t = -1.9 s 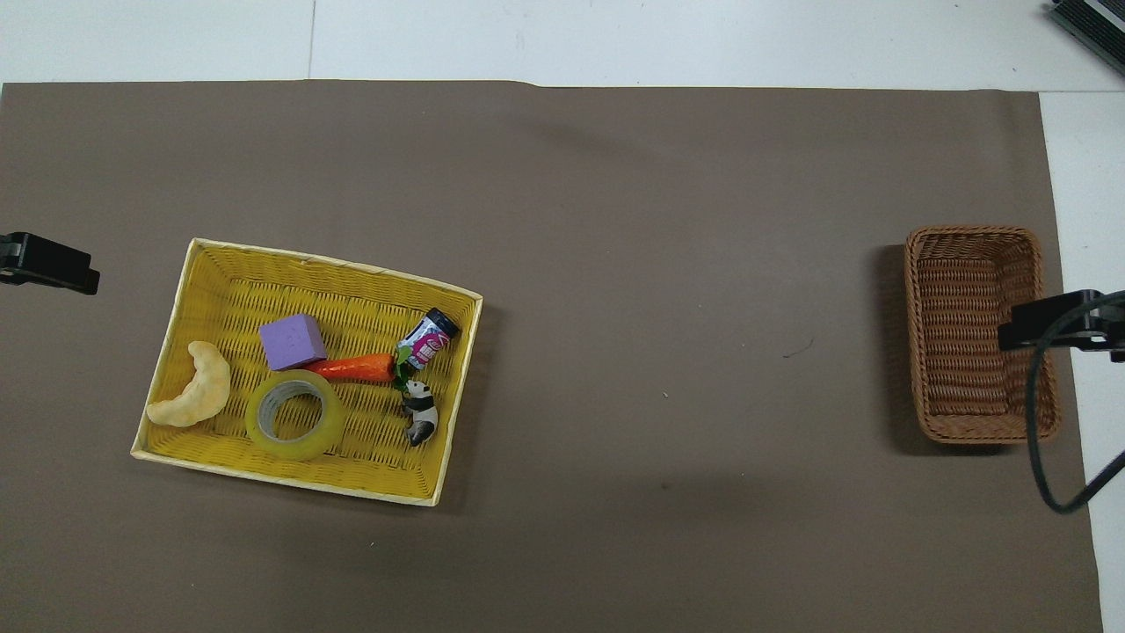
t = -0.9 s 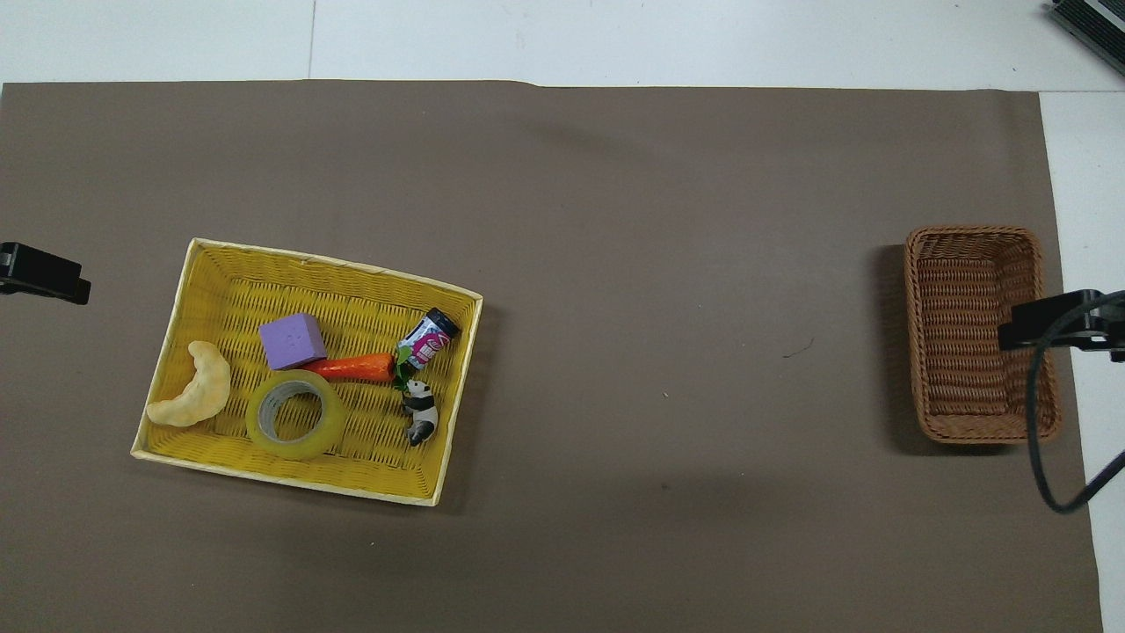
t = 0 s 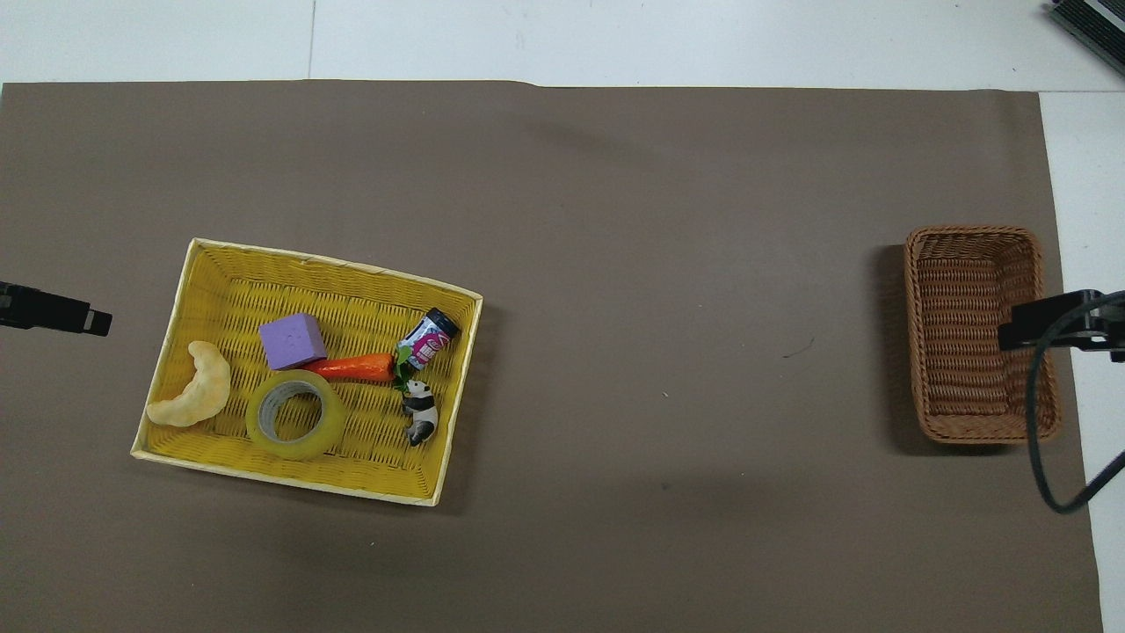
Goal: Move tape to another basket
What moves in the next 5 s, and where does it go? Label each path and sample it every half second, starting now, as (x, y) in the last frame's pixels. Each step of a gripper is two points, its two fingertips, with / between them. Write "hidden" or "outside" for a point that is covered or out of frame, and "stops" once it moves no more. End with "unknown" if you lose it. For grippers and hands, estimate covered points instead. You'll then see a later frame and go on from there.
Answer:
yellow tape roll: (295, 415) (295, 415) (295, 415) (295, 415) (290, 412) (246, 381) (185, 337) (209, 329) (290, 326) (443, 329) (546, 333)
robot's left gripper: (100, 323)/(26, 312) (163, 362)/(100, 352) (245, 386)/(187, 375) (295, 418)/(246, 411) (274, 412)/(260, 411) (232, 382)/(217, 382) (168, 346)/(151, 347) (138, 334)/(118, 337) (261, 336)/(241, 339) (432, 339)/(413, 343) (525, 347)/(508, 351)
robot's right gripper: (1111, 348)/(1007, 337) (1111, 348)/(1007, 337) (1111, 348)/(1007, 337) (1111, 348)/(1007, 337) (1111, 348)/(1007, 337) (1111, 348)/(1007, 337) (1111, 348)/(1007, 337) (1106, 348)/(1002, 338) (1041, 321)/(939, 320) (913, 279)/(828, 278) (782, 276)/(709, 269)

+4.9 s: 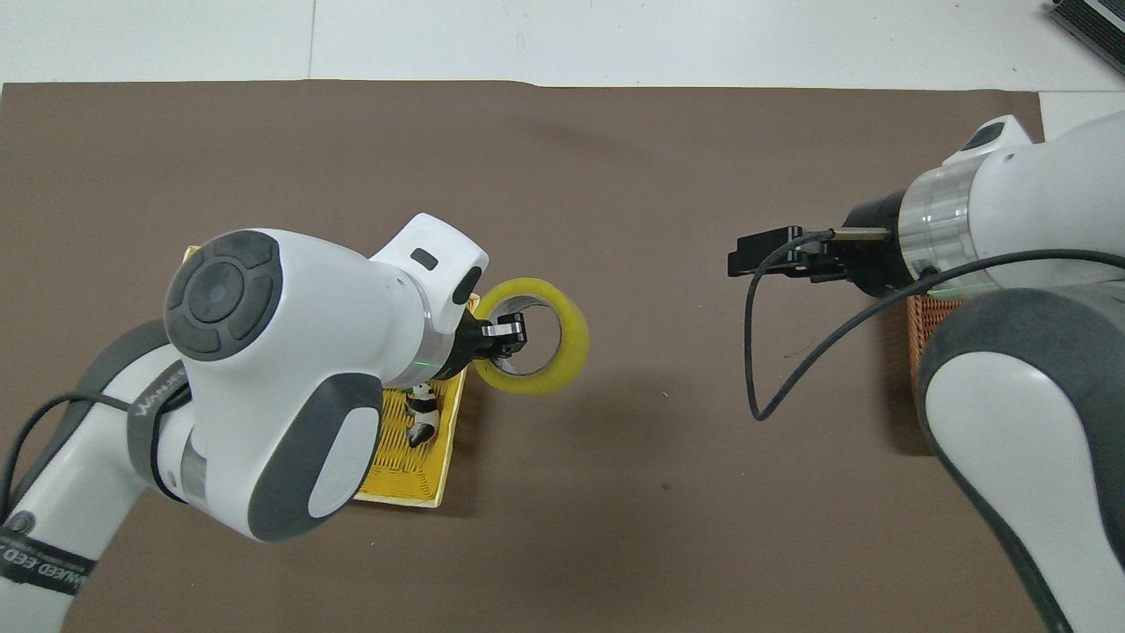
yellow tape roll: (529, 336) (604, 324) (626, 313) (660, 319) (681, 311) (714, 301) (867, 290) (965, 314) (978, 327) (970, 326) (977, 313)
robot's left gripper: (505, 345)/(488, 349) (591, 335)/(574, 339) (604, 318)/(587, 324) (641, 325)/(624, 331) (650, 307)/(607, 322) (595, 280)/(524, 318) (473, 263)/(406, 304) (326, 274)/(248, 289) (203, 302)/(114, 295) (155, 307)/(59, 301) (143, 308)/(48, 303)
robot's right gripper: (809, 270)/(734, 265) (698, 307)/(633, 311) (704, 308)/(648, 317) (698, 301)/(651, 306) (680, 301)/(677, 301) (719, 295)/(719, 295) (871, 290)/(871, 290) (1009, 318)/(1009, 318) (973, 323)/(973, 323) (983, 325)/(963, 321) (1024, 287)/(973, 276)

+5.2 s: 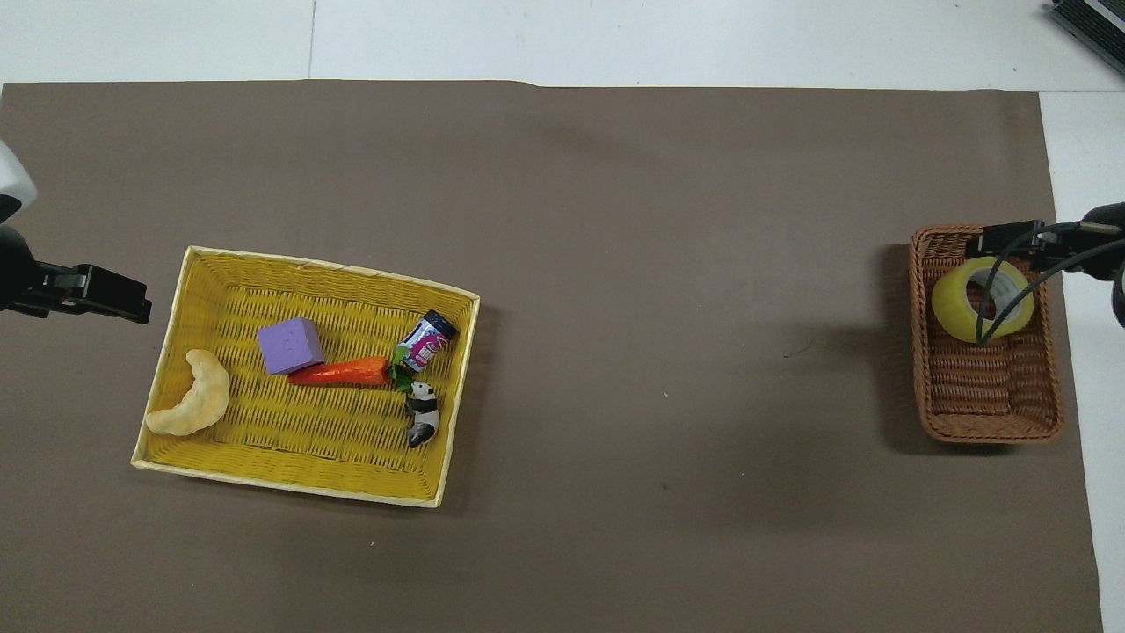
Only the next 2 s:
robot's right gripper: (1031, 260)/(970, 247) (980, 255)/(902, 238) (1034, 300)/(941, 279) (1098, 332)/(991, 309) (1084, 348)/(978, 331)

